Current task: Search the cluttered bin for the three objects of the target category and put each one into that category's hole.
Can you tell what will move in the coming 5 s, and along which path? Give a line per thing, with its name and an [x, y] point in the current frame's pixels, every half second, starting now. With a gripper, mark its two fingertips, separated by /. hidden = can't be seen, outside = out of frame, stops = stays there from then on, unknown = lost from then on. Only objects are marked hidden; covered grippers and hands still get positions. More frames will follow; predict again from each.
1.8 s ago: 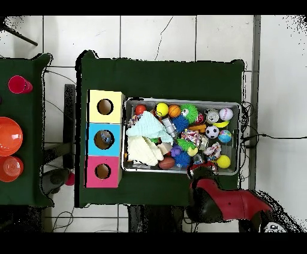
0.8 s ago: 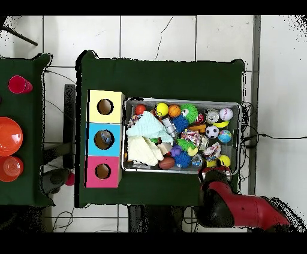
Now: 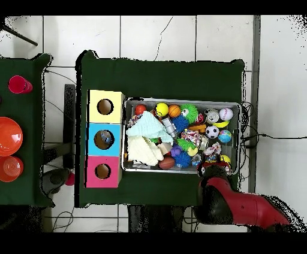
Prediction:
crushed clear plastic bottle: [198, 160] [198, 160] [198, 160] [198, 160] [197, 160] [196, 160] [198, 160] [201, 159] [206, 157] [208, 155] [210, 153]
crumpled colourful paper: [213, 151] [213, 151] [213, 151] [213, 151] [213, 151] [213, 151] [213, 151] [215, 151] [219, 151] [222, 150] [223, 148]
gripper: [208, 155]/[219, 154] [205, 152]/[216, 151] [195, 147]/[205, 146] [187, 144]/[197, 144] [187, 152]/[196, 152] [191, 157]/[200, 156] [194, 160]/[203, 159] [199, 160]/[208, 159] [206, 158]/[214, 157] [208, 157]/[216, 156] [212, 156]/[221, 155]

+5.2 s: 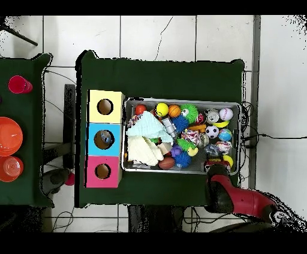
crushed clear plastic bottle: [212, 151] [213, 148] [212, 148] [211, 148] [207, 151] [205, 158] [205, 159] [206, 154] [203, 155] stops
gripper: [212, 154]/[221, 153] [212, 149]/[221, 149] [211, 150]/[211, 150] [209, 151]/[209, 151] [204, 155]/[204, 155] [205, 166]/[205, 166] [206, 166]/[206, 166] [195, 164]/[195, 164] [185, 165]/[185, 165] [176, 165]/[182, 165] [177, 166]/[186, 165]

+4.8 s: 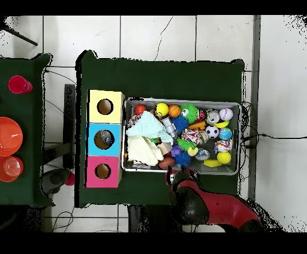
gripper: [173, 166]/[183, 165] [180, 165]/[189, 164] [183, 176]/[192, 175] [177, 181]/[185, 179] [175, 174]/[183, 172] [186, 161]/[195, 159] [198, 154]/[207, 151] [200, 153]/[208, 149] [197, 153]/[204, 148] [201, 158]/[209, 154] [200, 159]/[207, 155]

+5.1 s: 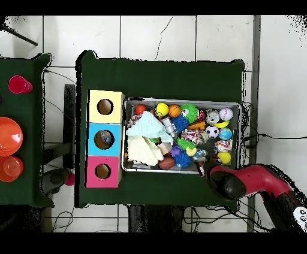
crushed clear plastic bottle: [200, 156] [199, 156] [199, 156] [202, 154] [202, 153] [203, 153] [204, 153] [202, 151] [201, 150] [206, 152] [210, 153]
gripper: [199, 159]/[207, 155] [196, 160]/[203, 156] [196, 160]/[204, 156] [199, 158]/[207, 155] [198, 157]/[206, 154] [197, 158]/[205, 155] [199, 155]/[207, 152] [198, 150]/[205, 145] [196, 147]/[203, 141] [205, 151]/[211, 146] [213, 155]/[218, 151]

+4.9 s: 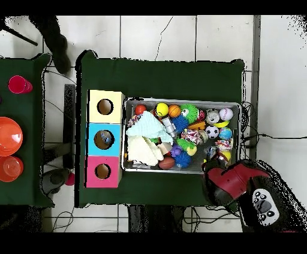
gripper: [212, 155]/[218, 151] [223, 155]/[223, 155] [220, 152]/[228, 149] [224, 153]/[233, 152] [220, 155]/[229, 155] [215, 154]/[223, 154] [209, 153]/[218, 153] [203, 155]/[212, 155] [199, 153]/[208, 151] [197, 150]/[206, 148] [195, 150]/[204, 148]

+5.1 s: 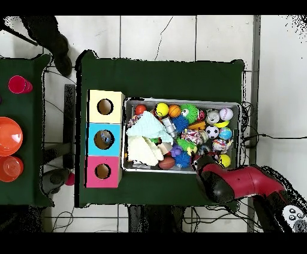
gripper: [196, 151]/[205, 148] [202, 153]/[211, 150] [206, 155]/[215, 151] [213, 155]/[222, 153] [217, 154]/[227, 153] [210, 152]/[219, 151] [196, 151]/[205, 149] [196, 155]/[205, 152] [210, 156]/[219, 152] [217, 152]/[225, 148] [220, 153]/[229, 150]

